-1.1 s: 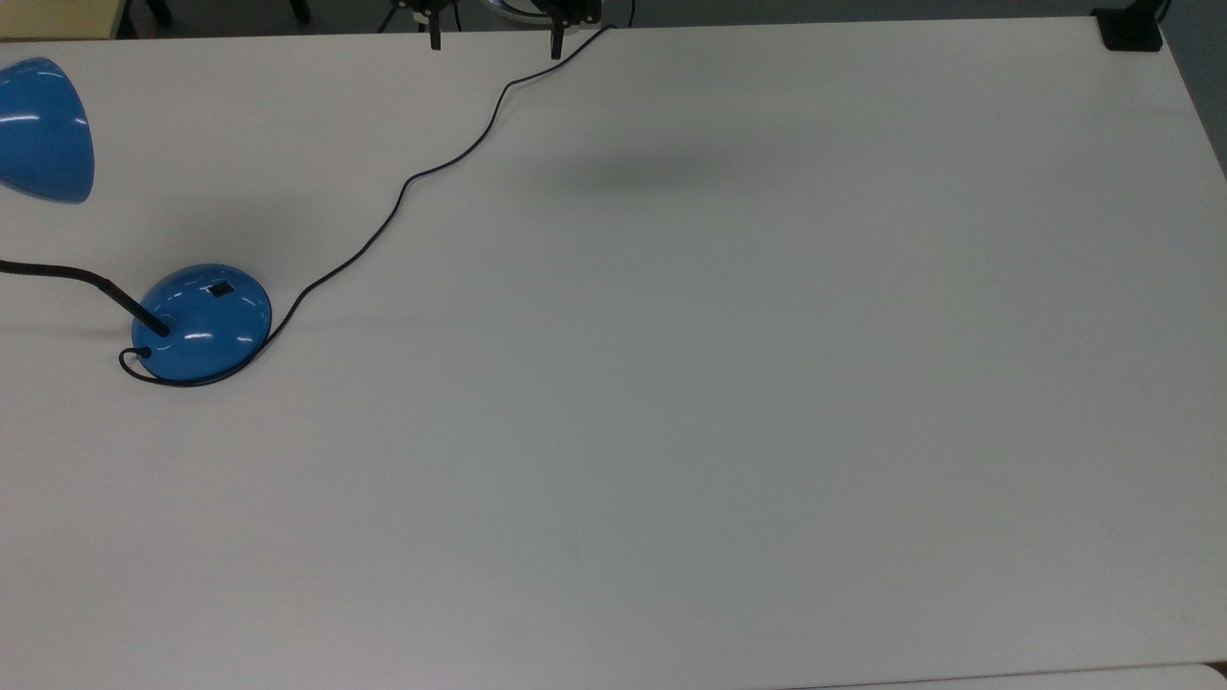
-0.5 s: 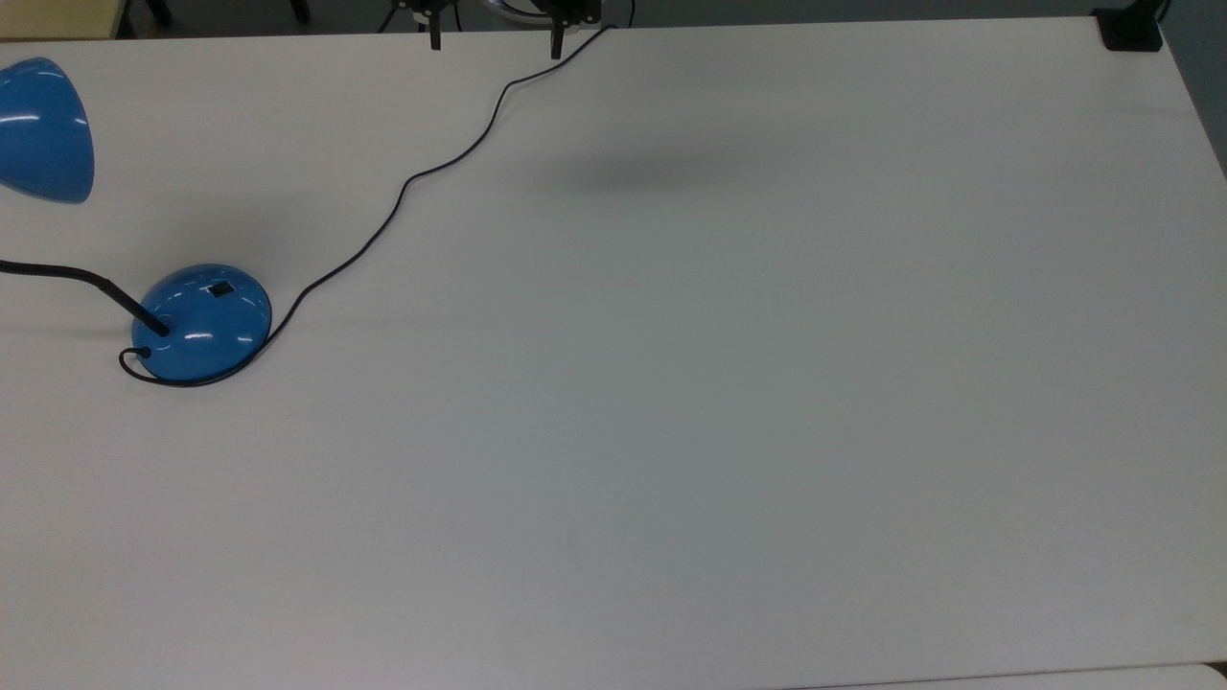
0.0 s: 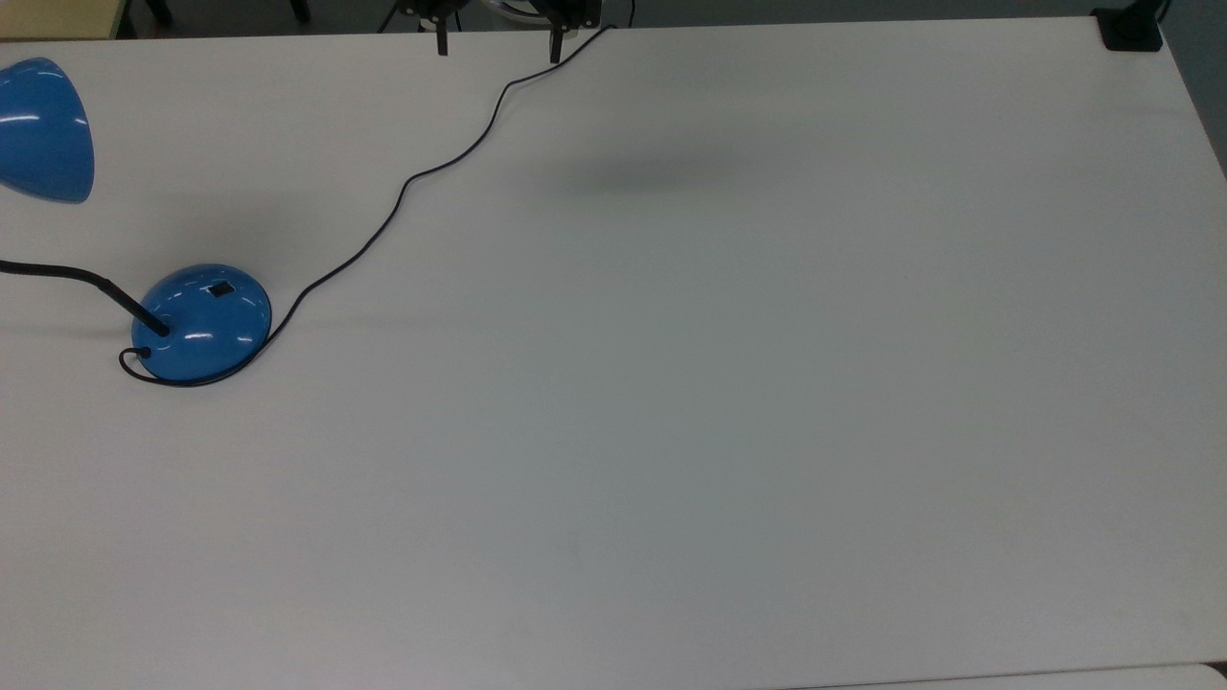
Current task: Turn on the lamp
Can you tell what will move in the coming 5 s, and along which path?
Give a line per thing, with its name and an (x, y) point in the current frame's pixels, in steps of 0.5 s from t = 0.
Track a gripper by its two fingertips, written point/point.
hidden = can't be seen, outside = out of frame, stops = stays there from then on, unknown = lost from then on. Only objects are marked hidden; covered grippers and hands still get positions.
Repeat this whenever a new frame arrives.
gripper: (449, 46)/(546, 52) (499, 61)/(509, 61) (447, 87)/(448, 87) (322, 170)/(323, 170) (293, 241)/(294, 241) (251, 266)/(251, 267) (210, 284)/(210, 285) (205, 297)/(205, 297) (202, 295)/(203, 295) (210, 290)/(211, 291) (214, 290)/(215, 290)

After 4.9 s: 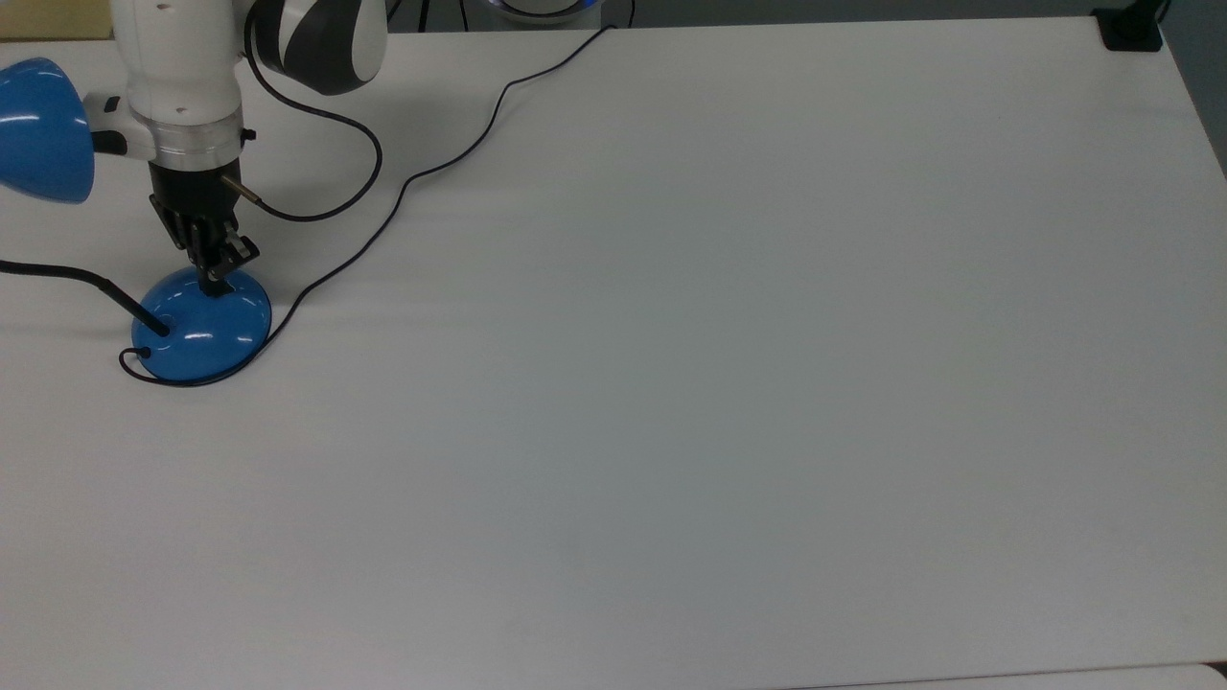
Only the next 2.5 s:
gripper: (214, 290)/(214, 290) (217, 290)/(217, 290) (215, 292)/(216, 292) (237, 291)/(237, 291) (419, 244)/(419, 244) (493, 119)/(502, 120)

